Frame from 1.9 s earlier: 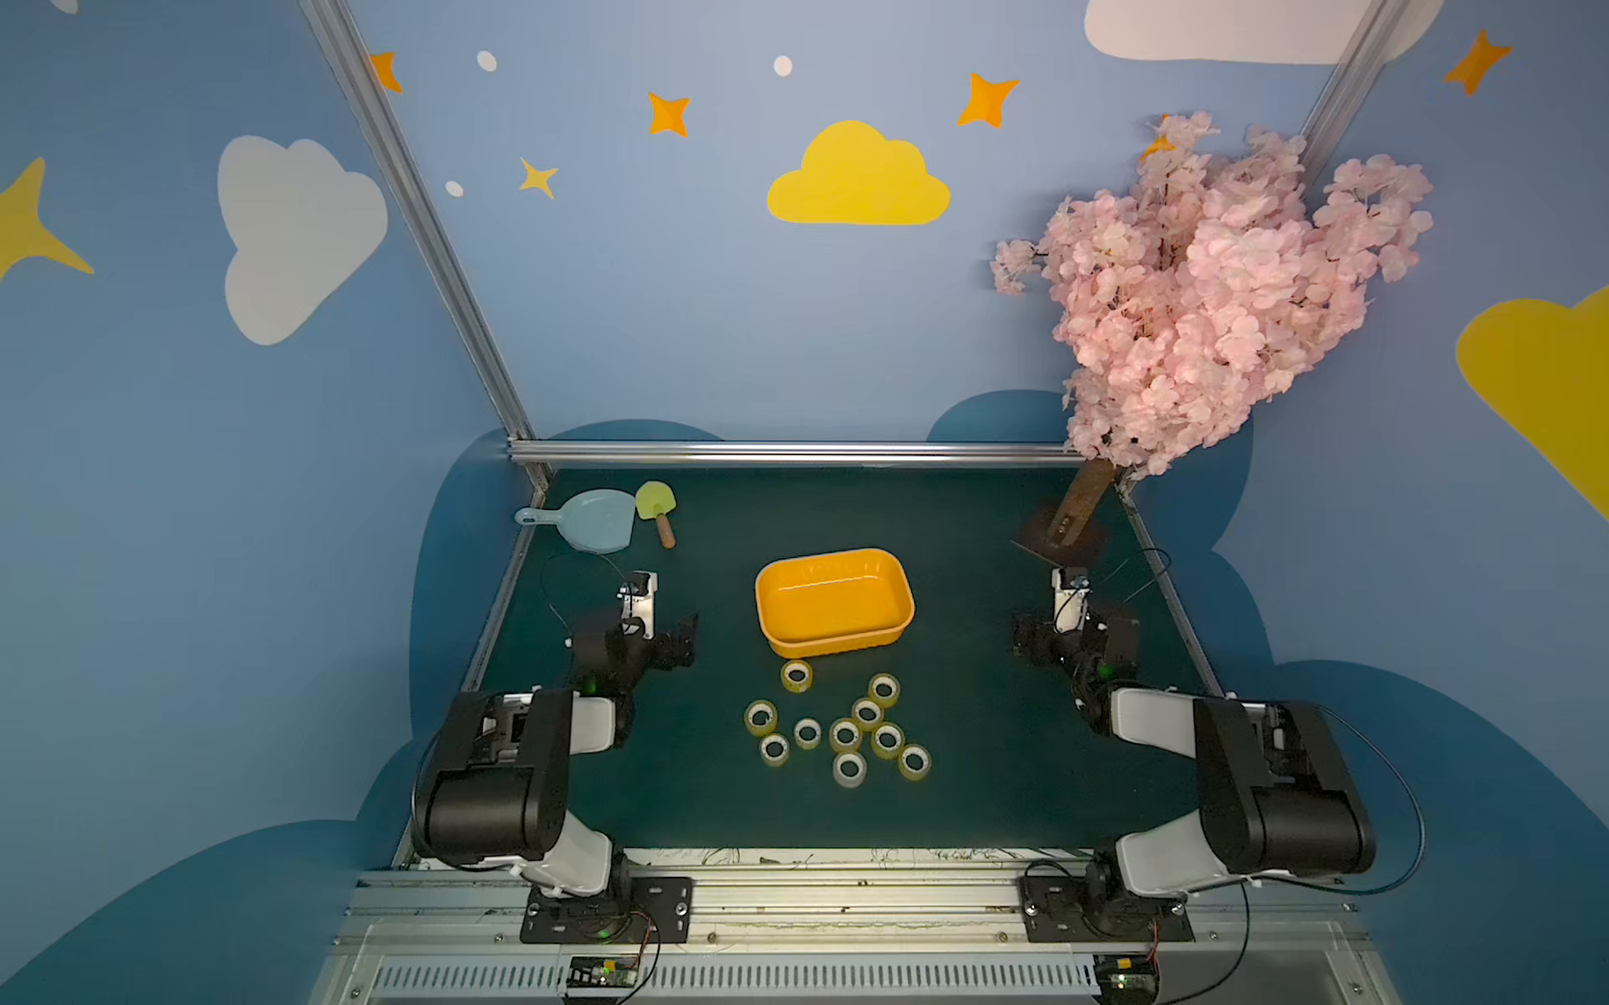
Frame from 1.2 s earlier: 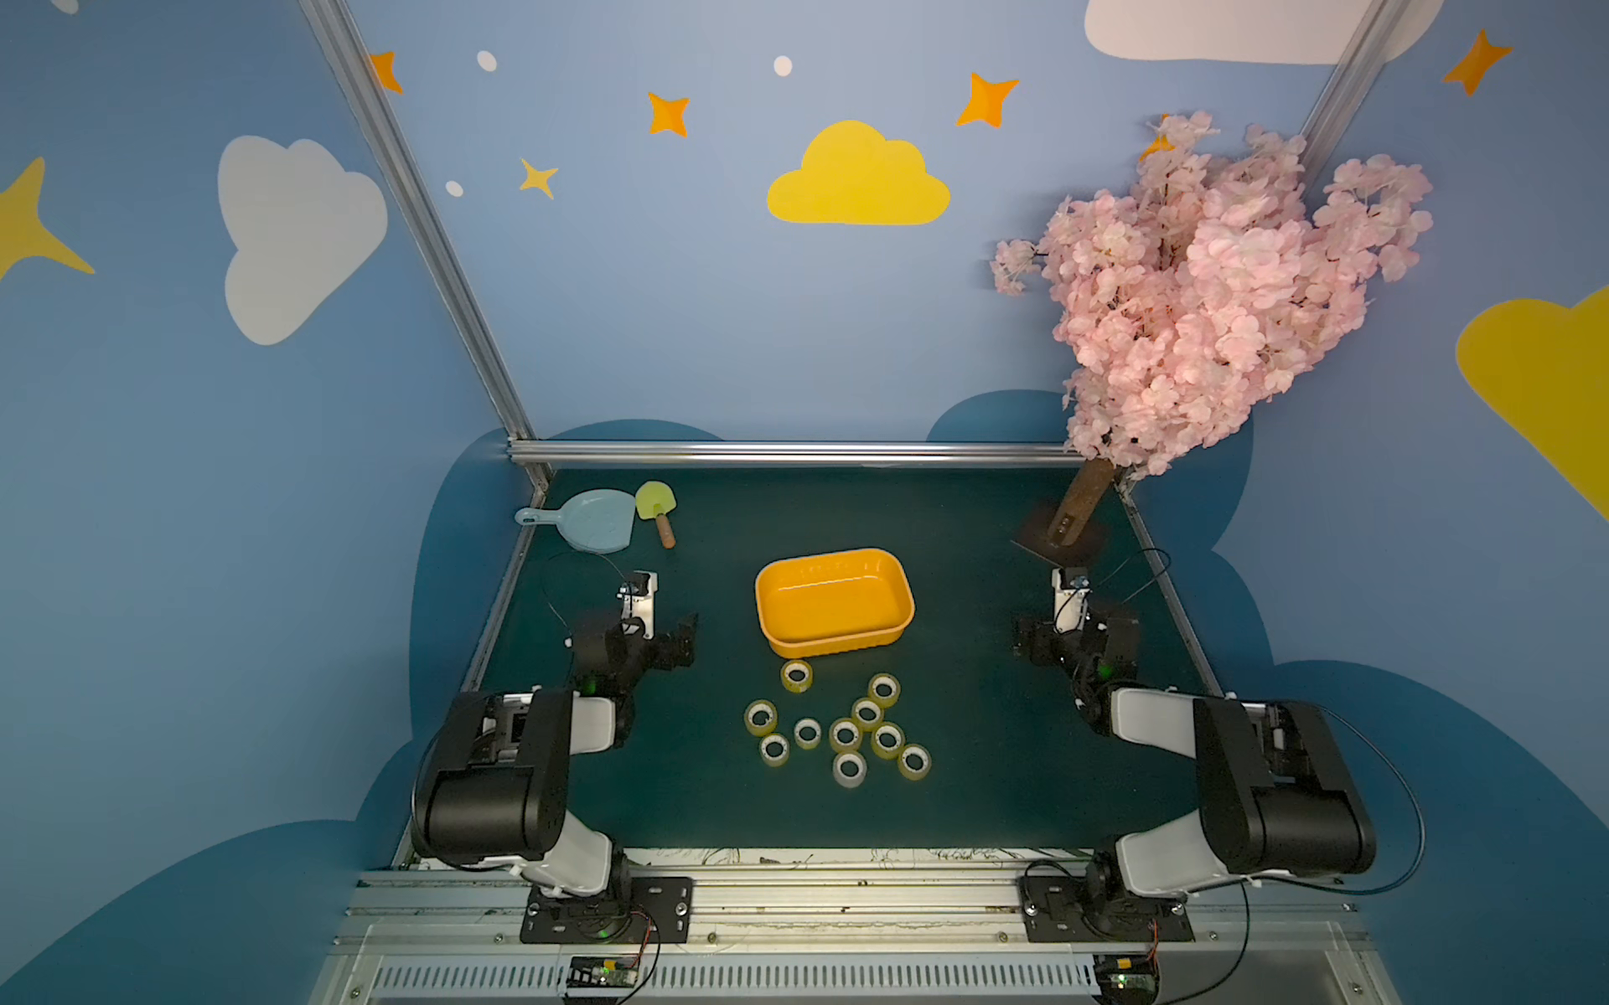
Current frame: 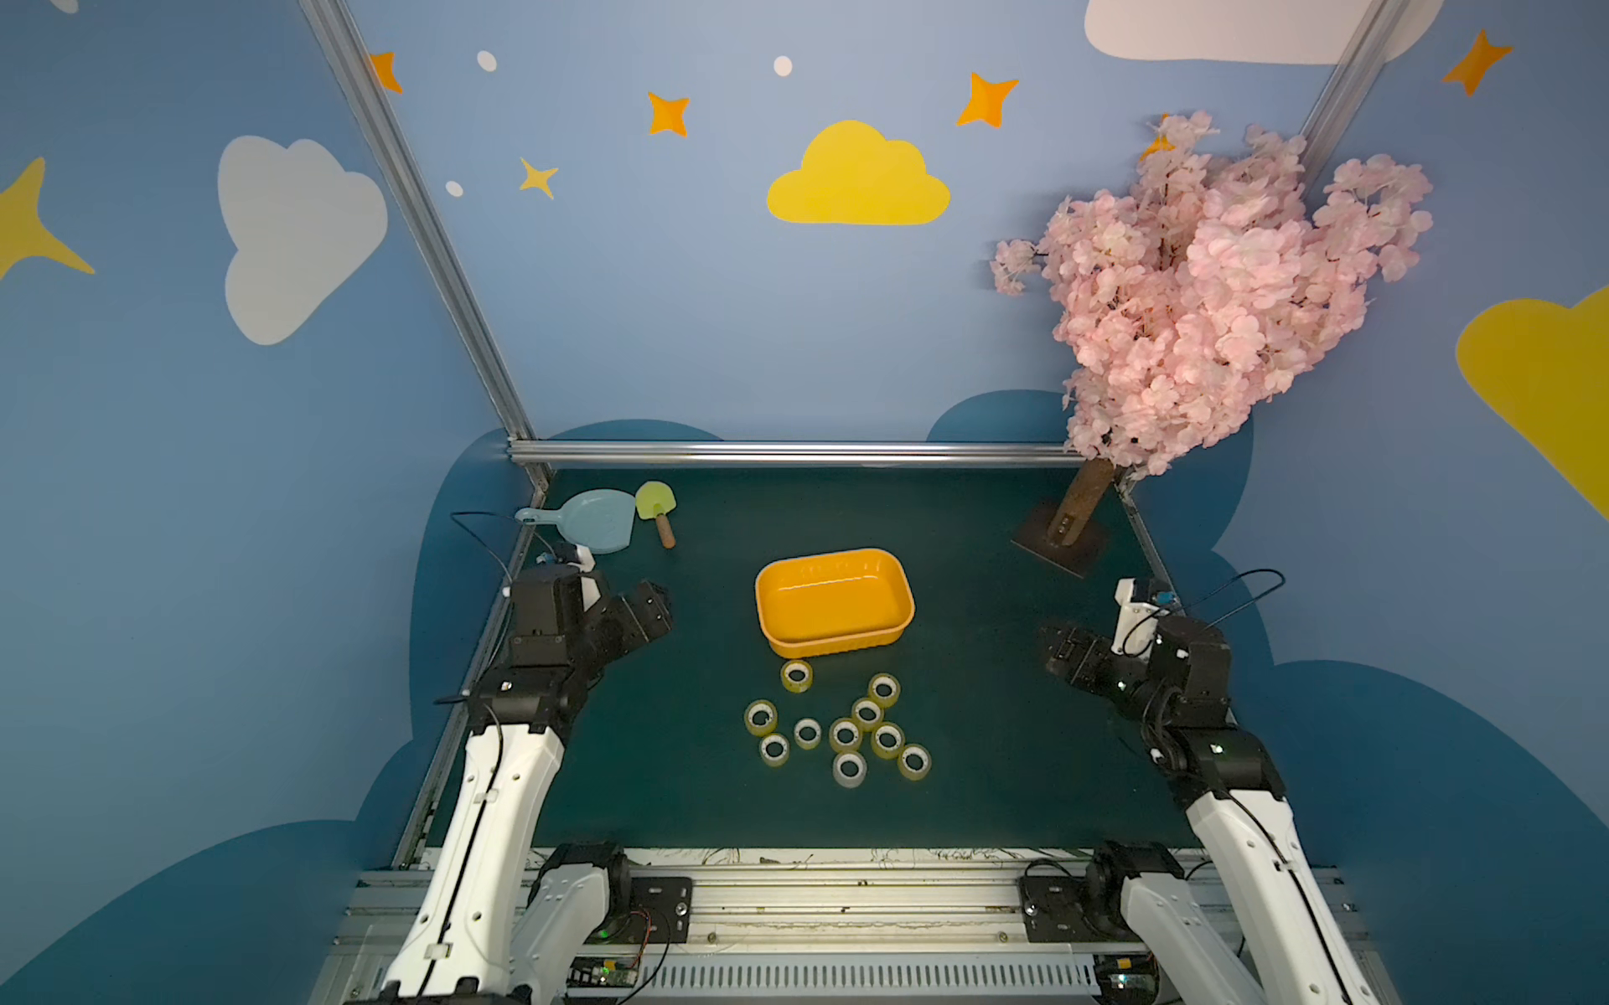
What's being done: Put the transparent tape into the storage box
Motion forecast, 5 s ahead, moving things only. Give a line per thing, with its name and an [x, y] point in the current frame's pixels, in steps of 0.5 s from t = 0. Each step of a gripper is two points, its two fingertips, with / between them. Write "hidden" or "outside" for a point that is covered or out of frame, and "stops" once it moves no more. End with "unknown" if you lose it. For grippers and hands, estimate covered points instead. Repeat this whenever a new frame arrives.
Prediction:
transparent tape roll: [915, 761] [915, 761] [915, 761] [915, 761] [915, 761] [915, 761] [917, 764] [937, 764] [970, 720] [957, 669] [890, 607]
left gripper: [671, 626]/[661, 588] [706, 634]/[691, 600] [740, 642]/[721, 613] stops
right gripper: [1043, 666]/[1046, 628] [998, 692]/[1005, 656] [952, 718]/[964, 683] [935, 735]/[945, 701] [925, 750]/[933, 716] [916, 761]/[921, 730] [916, 767]/[925, 747] [931, 768]/[940, 752] [973, 731]/[977, 715] [964, 680]/[967, 665] [896, 615]/[898, 601]

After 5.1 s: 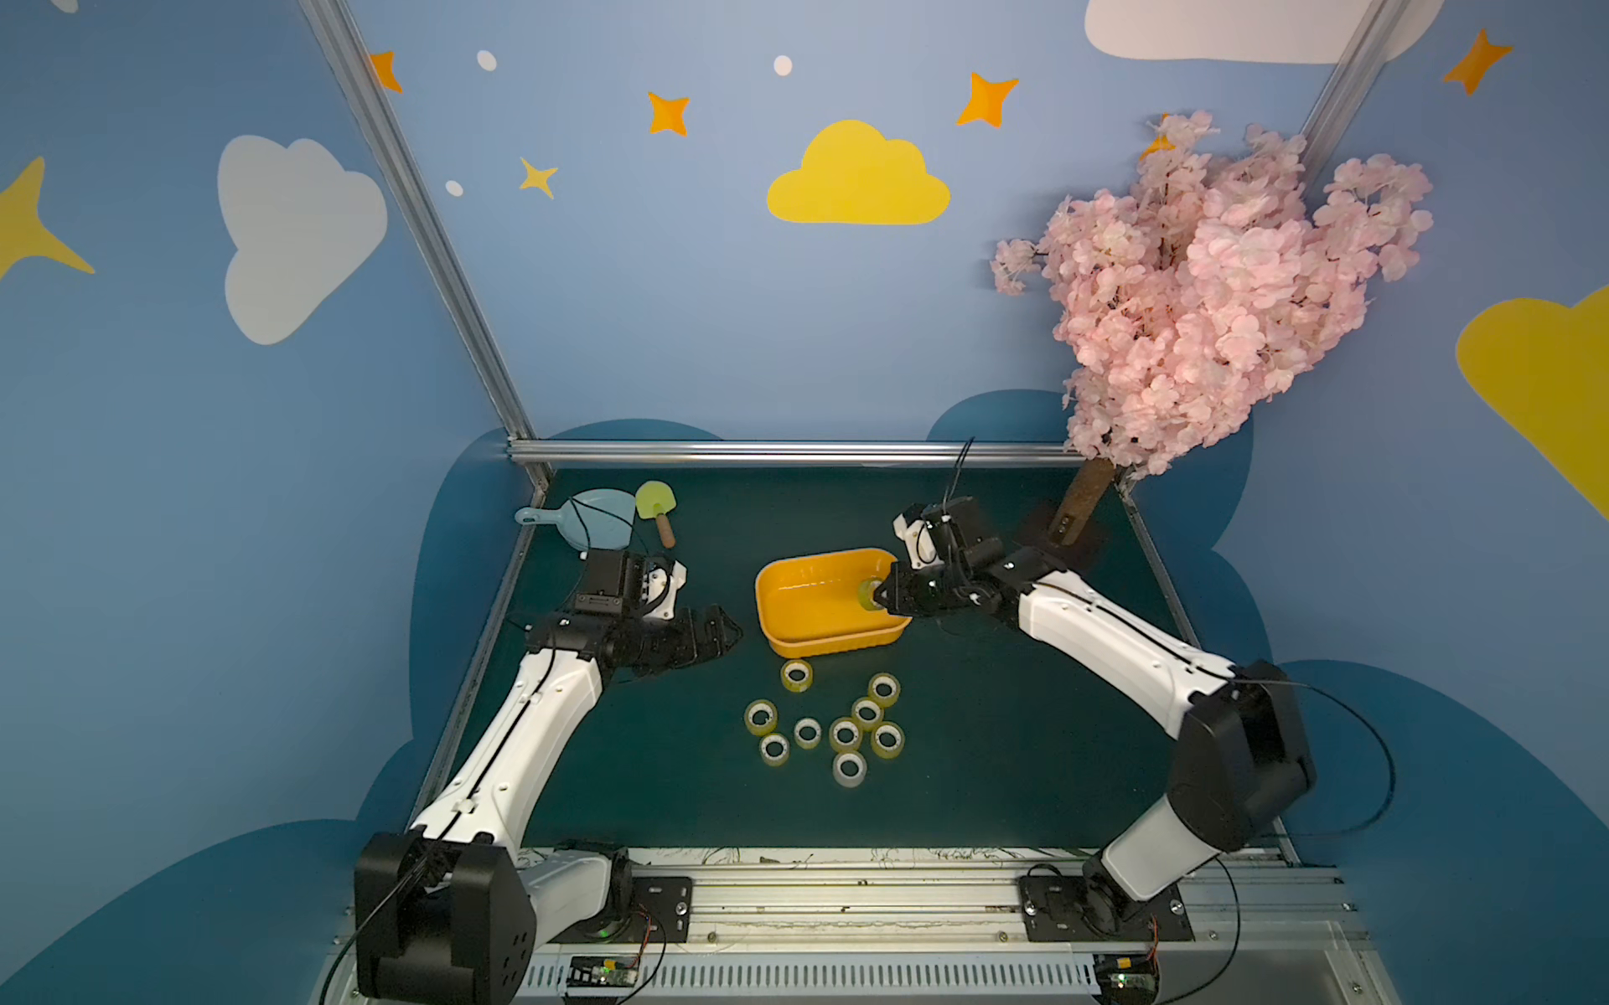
transparent tape roll: [875, 593] [820, 583] [805, 588] [790, 595] stops
left gripper: [739, 638]/[721, 611] [729, 638]/[711, 611] [727, 638]/[711, 611] [727, 638]/[711, 611] [732, 638]/[716, 613] [743, 640]/[725, 613] [747, 639]/[727, 611] [749, 606]/[732, 579] stops
right gripper: [880, 600]/[882, 588] [820, 593]/[825, 580] [805, 598]/[810, 583] [793, 600]/[802, 581] [804, 588]/[817, 560] [858, 623]/[871, 595] [900, 689]/[914, 660] [929, 735]/[942, 705] [918, 745]/[931, 715] [897, 740]/[908, 712] [886, 741]/[891, 716]

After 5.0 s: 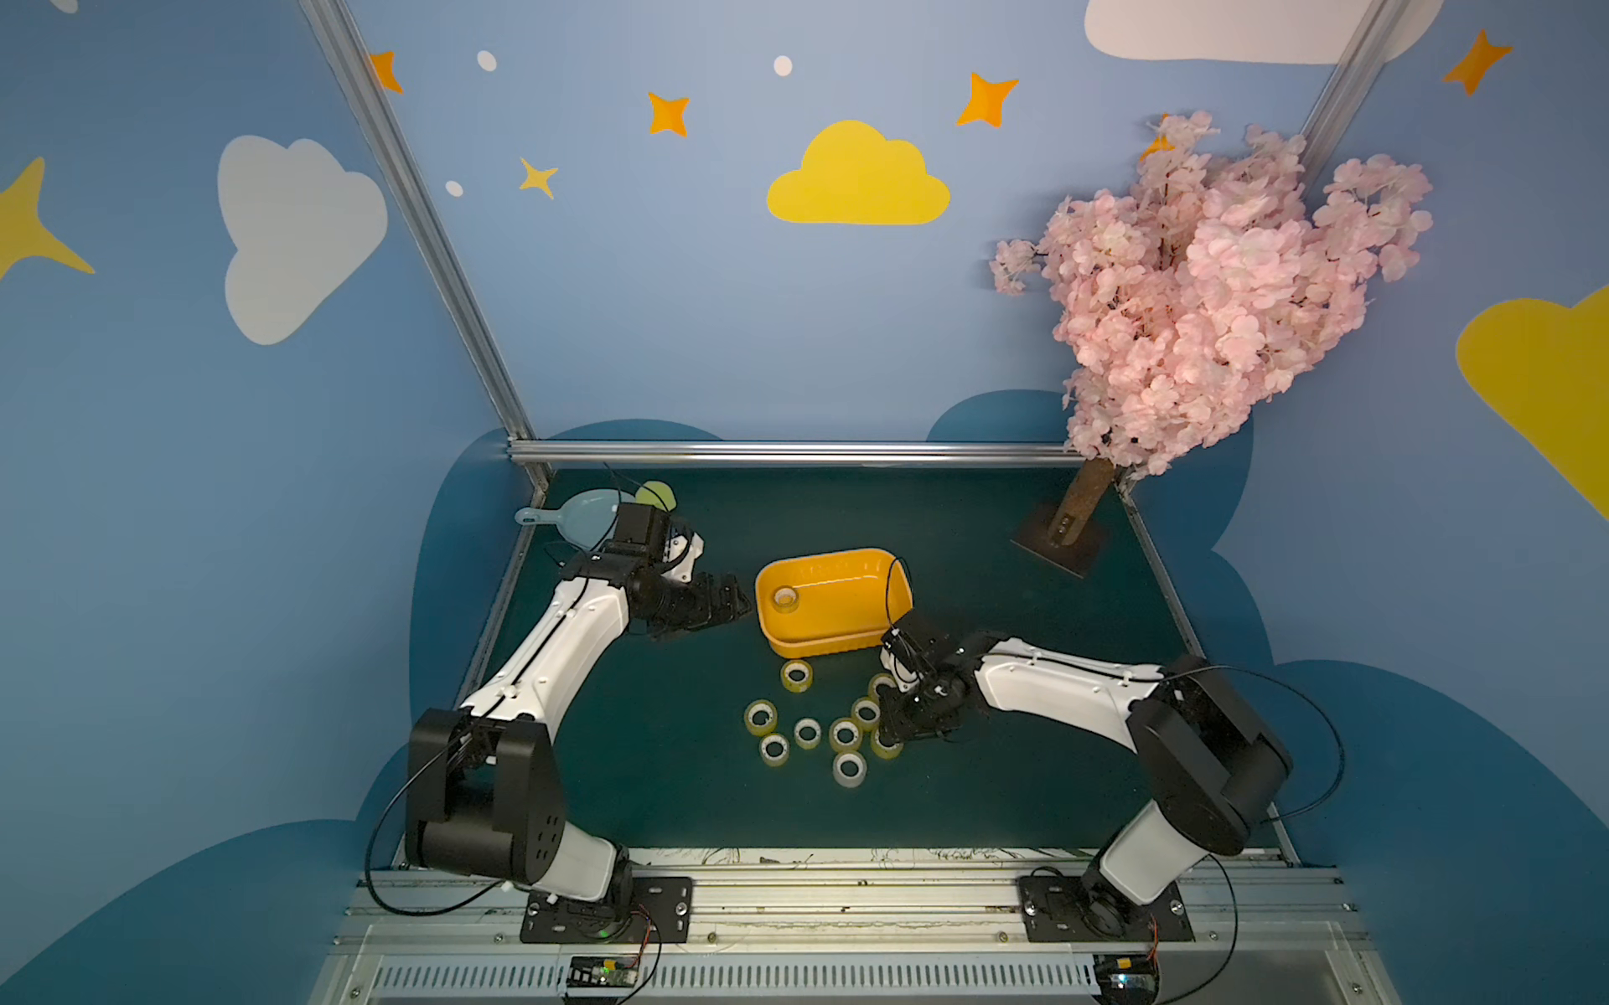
transparent tape roll: [888, 741] [888, 741] [895, 743] [919, 744] [935, 730] [940, 698] [909, 641] [869, 611] [841, 601] [829, 596] [821, 589]
right gripper: [885, 741]/[890, 716] [886, 742]/[894, 725] [895, 746]/[903, 731] [916, 750]/[922, 734] [938, 740]/[941, 723] [945, 708]/[947, 691] [914, 649]/[917, 633] [872, 617]/[876, 604] [844, 606]/[849, 594] [831, 602]/[836, 588] [822, 596]/[827, 582]

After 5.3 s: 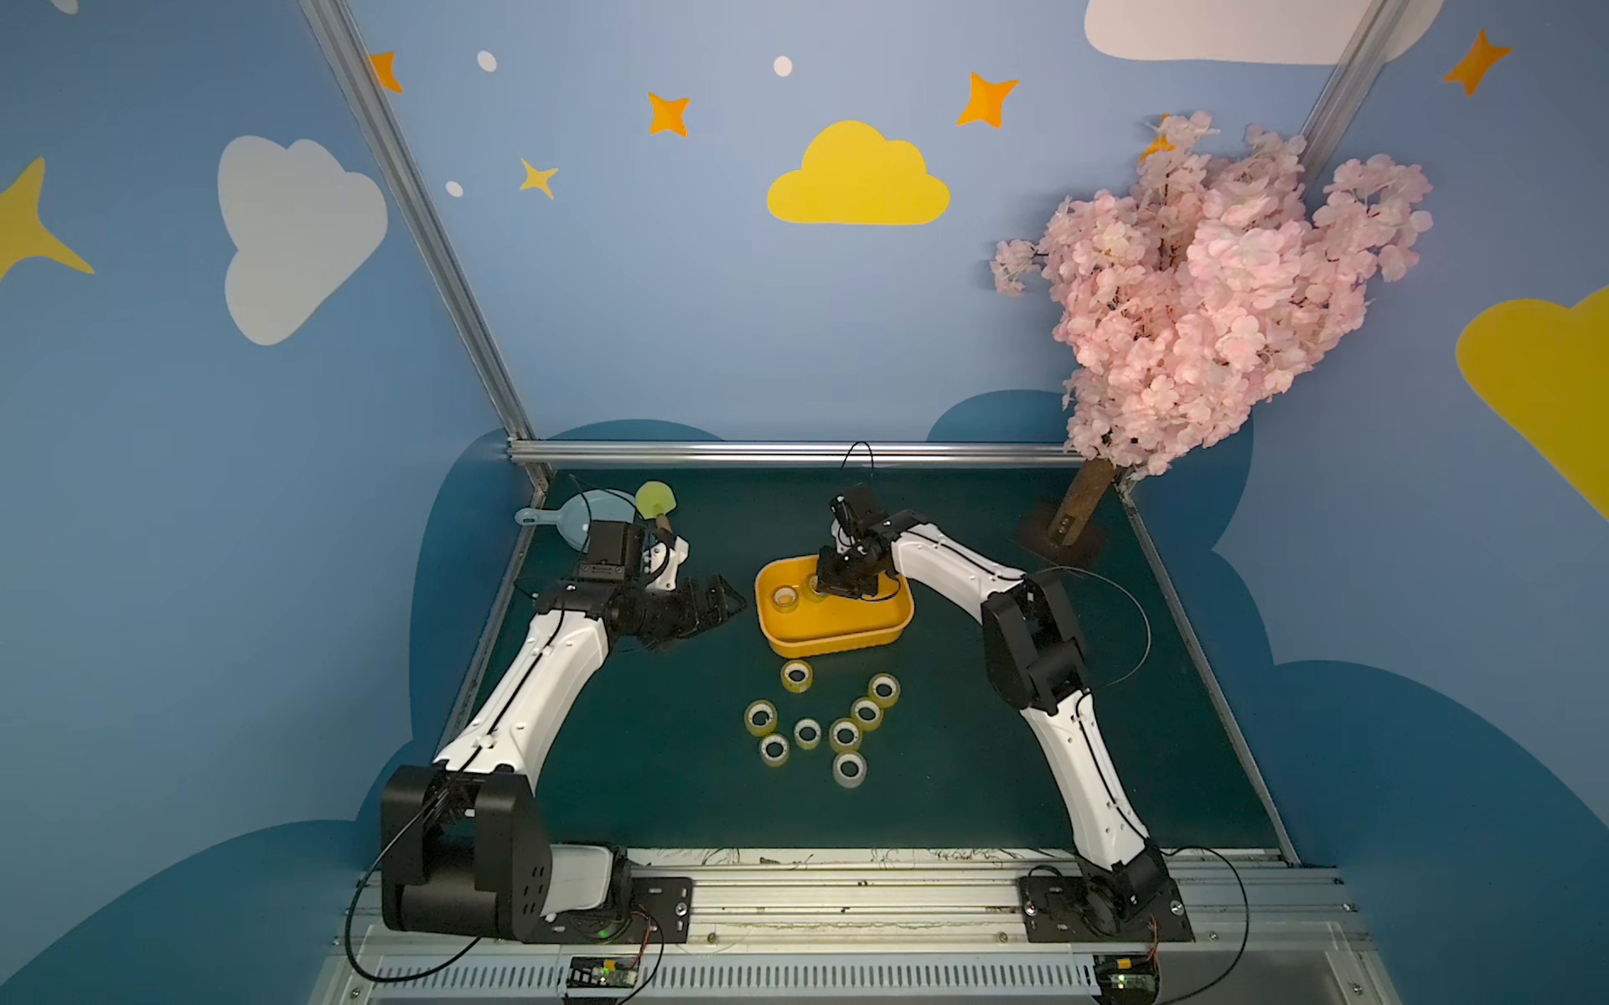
right gripper: [817, 593]/[822, 578] [814, 590]/[822, 568] [826, 589]/[837, 563] [876, 622]/[889, 594] [924, 689]/[937, 661] [928, 735]/[941, 707] [913, 731]/[926, 704] [902, 701]/[915, 675] [890, 685]/[903, 661] [886, 689]/[896, 671] [890, 696]/[896, 681]

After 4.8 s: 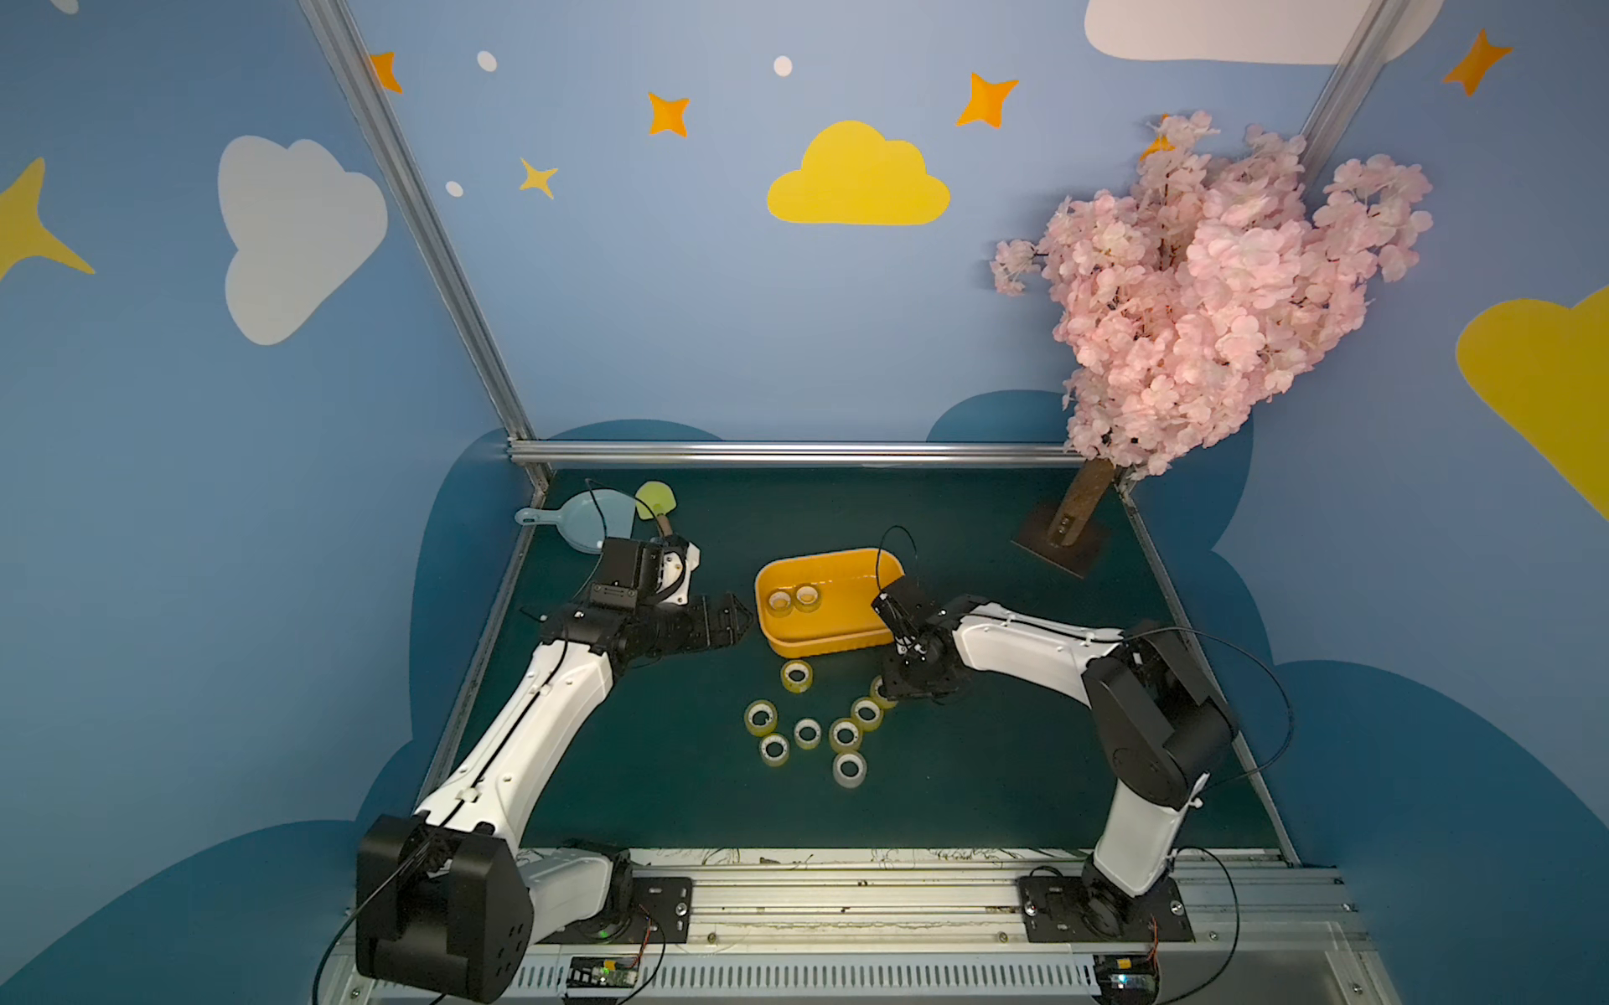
transparent tape roll: [885, 691] [898, 693] [923, 714] [902, 670] [881, 627] [863, 597] [848, 592] [833, 588] stops
left gripper: [747, 628]/[737, 598] [747, 628]/[737, 598] [747, 628]/[737, 598] [747, 628]/[737, 598] [747, 628]/[737, 598] [747, 628]/[737, 598] [747, 627]/[737, 597] [747, 626]/[737, 596] [743, 628]/[732, 597] [731, 642]/[719, 611] [721, 658]/[711, 626]
right gripper: [885, 693]/[893, 678] [895, 698]/[900, 683] [920, 719]/[925, 701] [902, 675]/[906, 659] [884, 632]/[887, 616] [867, 602]/[870, 587] [851, 599]/[854, 584] [836, 596]/[838, 581] [851, 590]/[853, 565] [894, 626]/[901, 597] [919, 702]/[931, 674]

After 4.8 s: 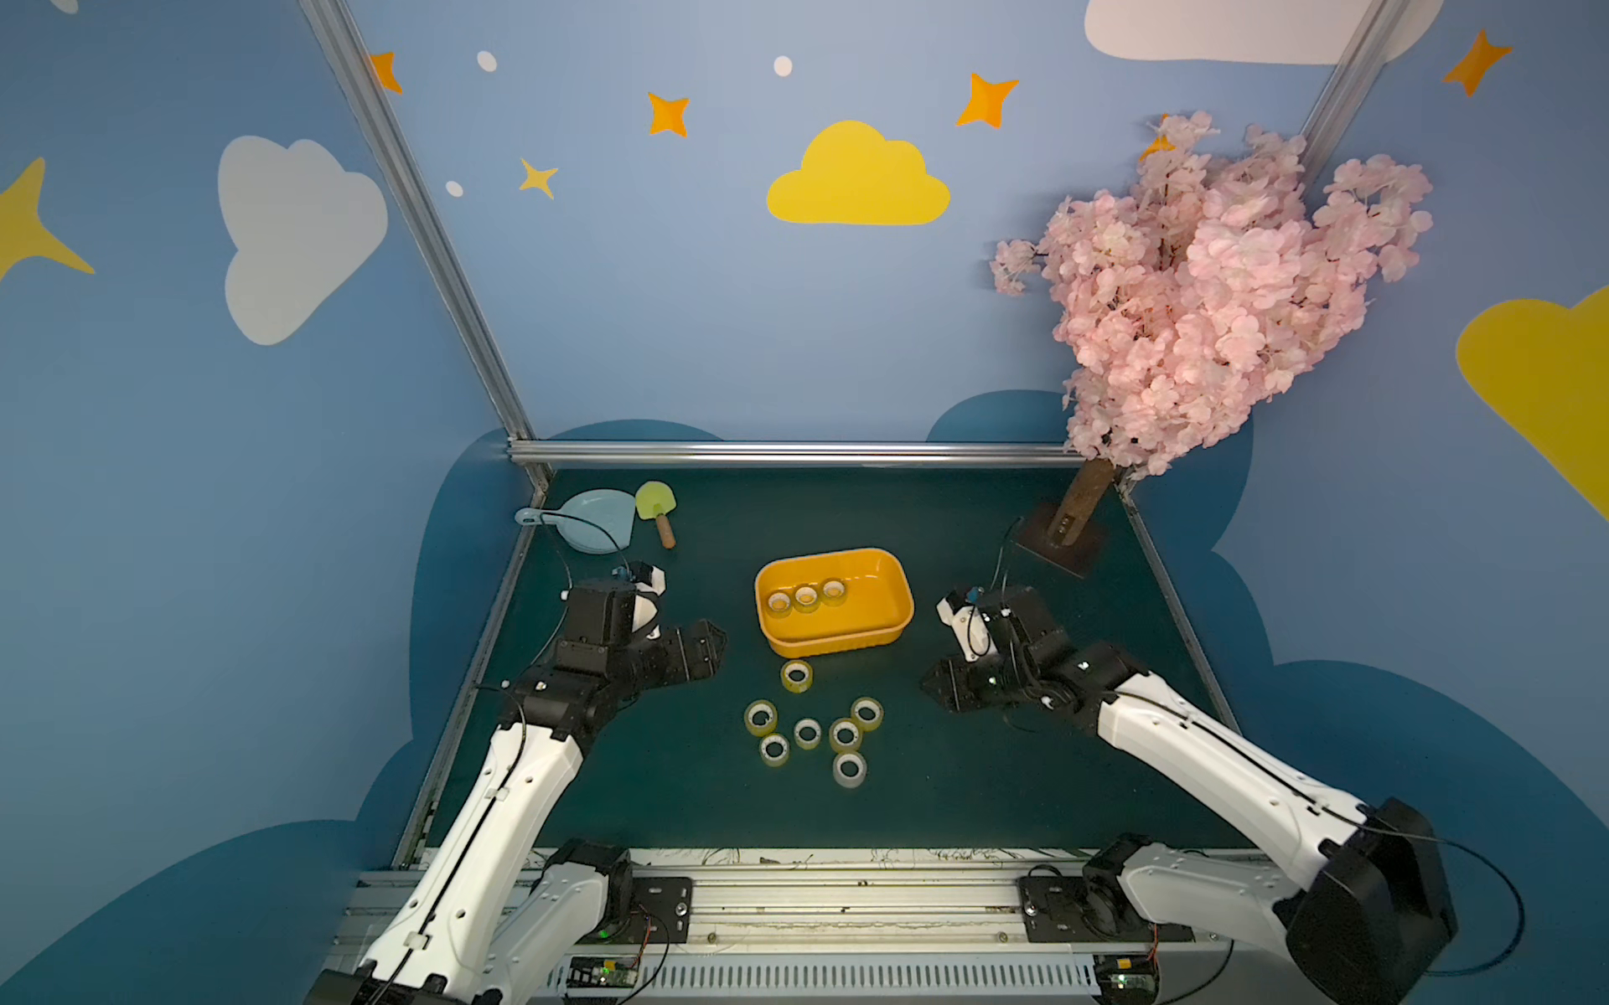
transparent tape roll: [867, 714] [867, 714] [867, 714] [867, 714] [869, 716] [877, 720] [889, 703] [904, 674] [908, 618] [895, 578] [874, 568]
right gripper: [923, 691]/[935, 663] [914, 718]/[925, 689] [898, 730]/[908, 701] [874, 718]/[883, 692] [869, 719]/[875, 699] [875, 725]/[880, 709] [887, 710]/[892, 694] [905, 683]/[908, 666] [912, 628]/[914, 610] [900, 587]/[900, 571] [877, 574]/[877, 559]

